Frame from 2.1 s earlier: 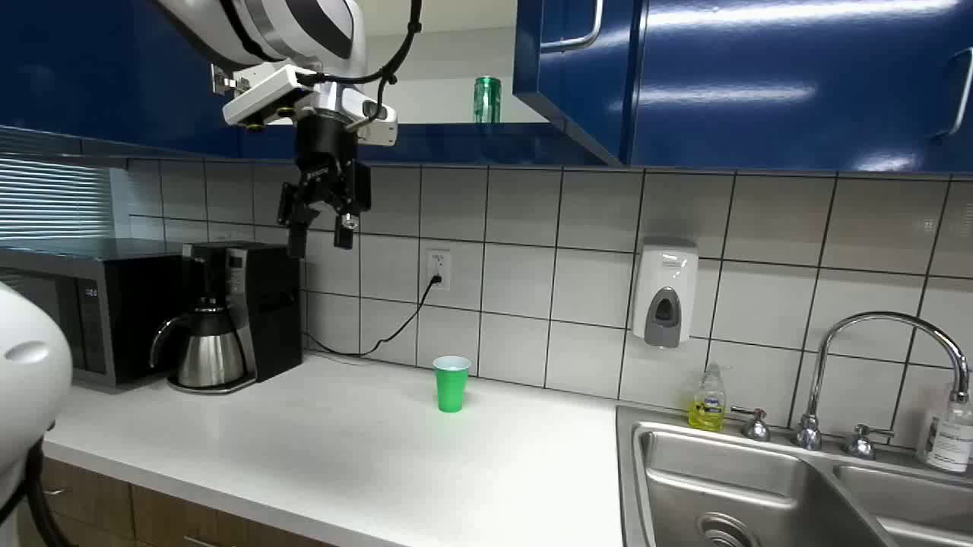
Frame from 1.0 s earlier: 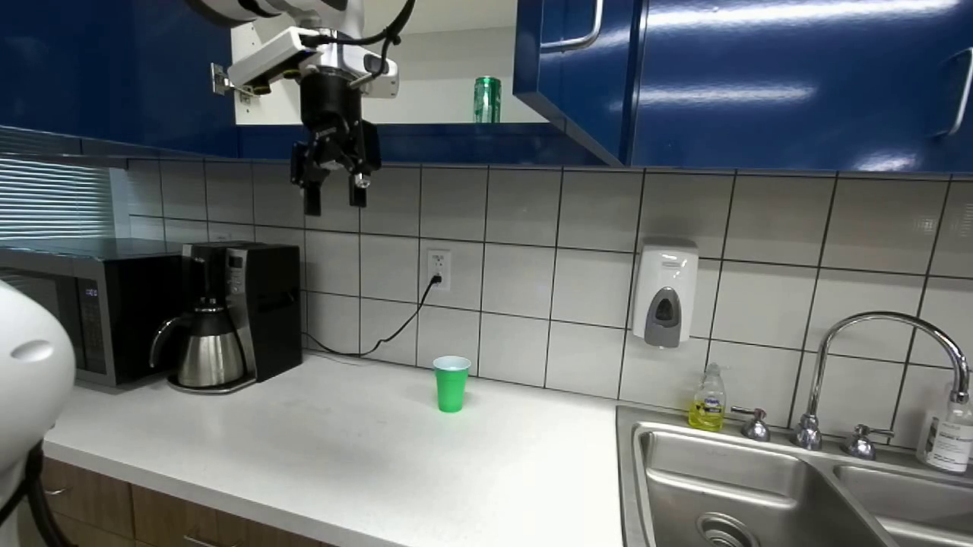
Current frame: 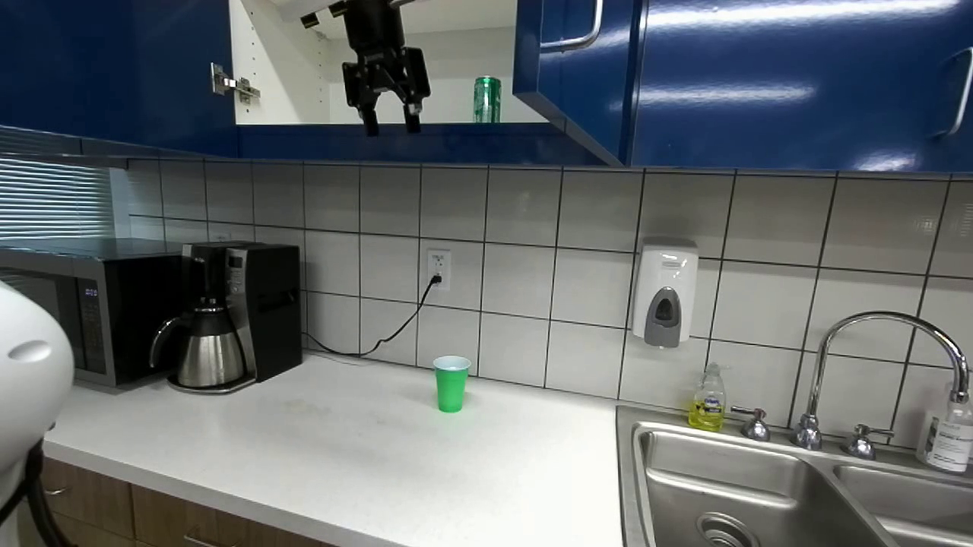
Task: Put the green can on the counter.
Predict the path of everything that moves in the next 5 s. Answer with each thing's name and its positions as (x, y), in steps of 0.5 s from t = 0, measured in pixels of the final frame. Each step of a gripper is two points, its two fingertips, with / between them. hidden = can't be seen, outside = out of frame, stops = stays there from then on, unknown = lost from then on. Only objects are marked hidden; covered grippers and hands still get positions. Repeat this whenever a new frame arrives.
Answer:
gripper: (416, 134)/(375, 138) (431, 105)/(391, 109) (450, 99)/(412, 102) (466, 107)/(431, 109) (475, 113)/(443, 114) (482, 108)/(451, 110) (491, 112)/(461, 114) (500, 109)/(470, 111) (502, 110)/(473, 113) (499, 119)/(477, 121) (495, 121)/(475, 122)

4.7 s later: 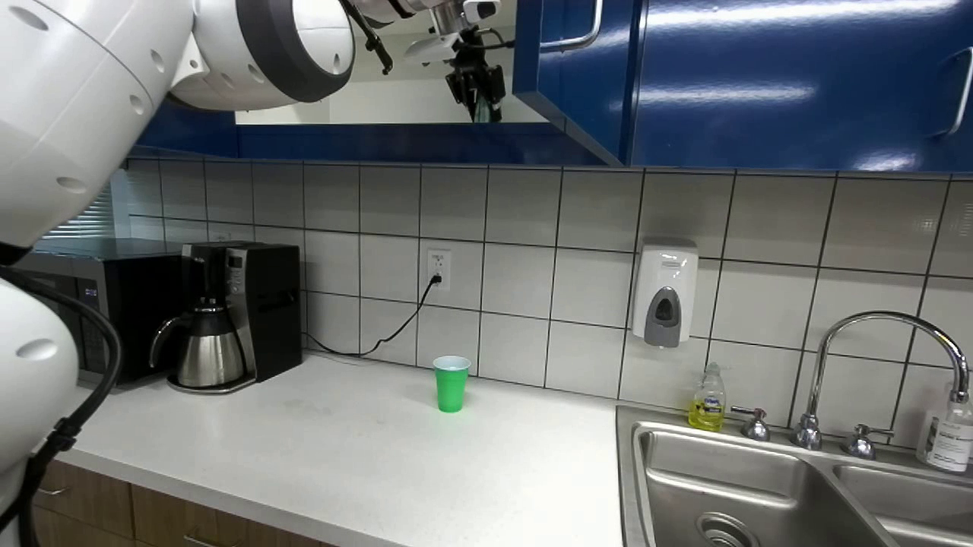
green can: (485, 103) (478, 103) (467, 97) (456, 84) (445, 69) (428, 58) (410, 64) (396, 91) (372, 126) (340, 167) (328, 213)
gripper: (498, 120)/(478, 122) (489, 120)/(469, 121) (476, 112)/(457, 114) (471, 93)/(450, 95) (458, 76)/(437, 78) (441, 59)/(419, 62) (421, 70)/(399, 74) (408, 101)/(386, 104) (386, 122)/(362, 124) (352, 171)/(326, 171) (341, 227)/(314, 224)

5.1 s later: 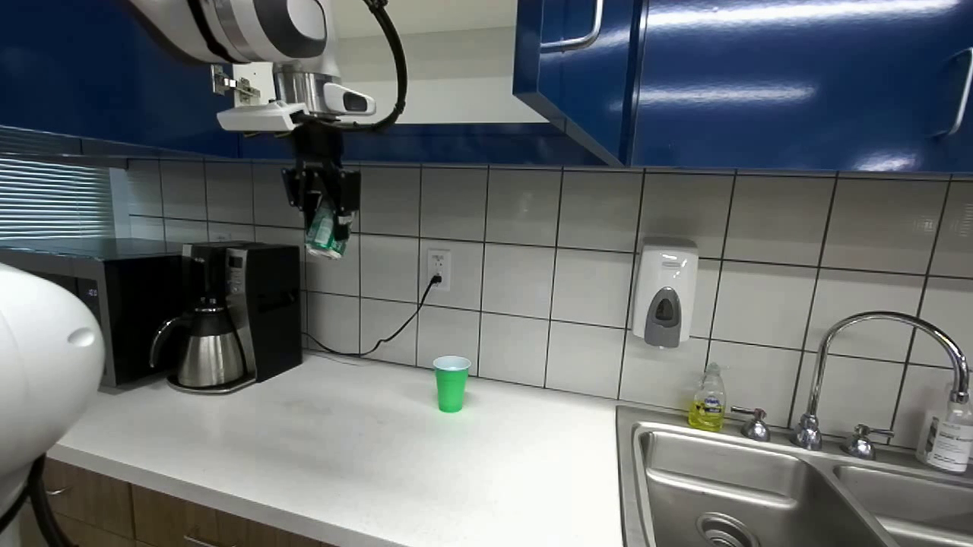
green can: (327, 226) (351, 283) (368, 333) (384, 381) (387, 385) (387, 387) (389, 393) (394, 400) (399, 404) (403, 407) (405, 412)
gripper: (343, 239)/(316, 236) (363, 293)/(336, 288) (388, 356)/(363, 348) (395, 396)/(370, 388) (397, 399)/(373, 391) (397, 399)/(373, 391) (399, 405)/(375, 397) (405, 413)/(382, 405) (411, 414)/(388, 406) (414, 419)/(392, 412) (415, 421)/(393, 415)

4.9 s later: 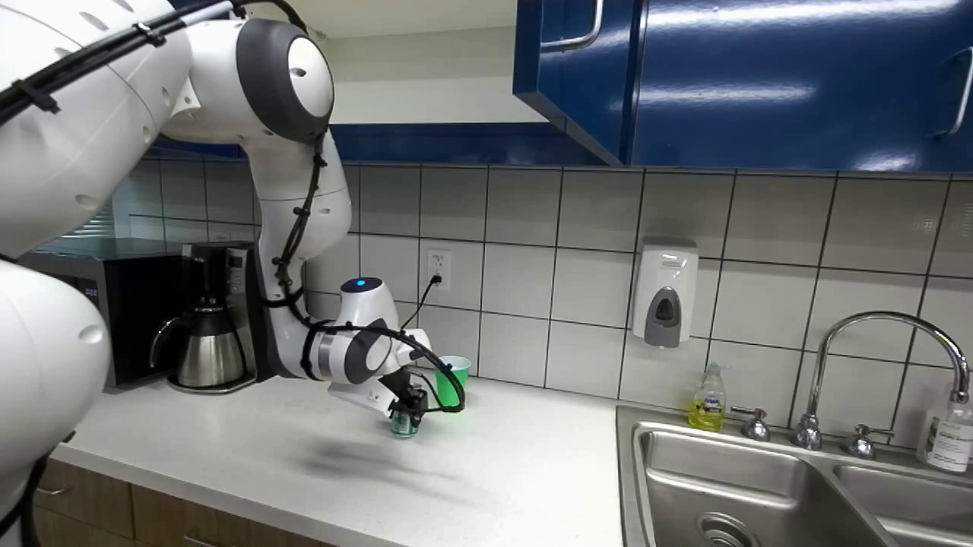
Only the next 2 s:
gripper: (415, 422)/(393, 416) (416, 420)/(393, 414) (421, 421)/(388, 411) (417, 427)/(383, 418) (406, 427)/(371, 417)

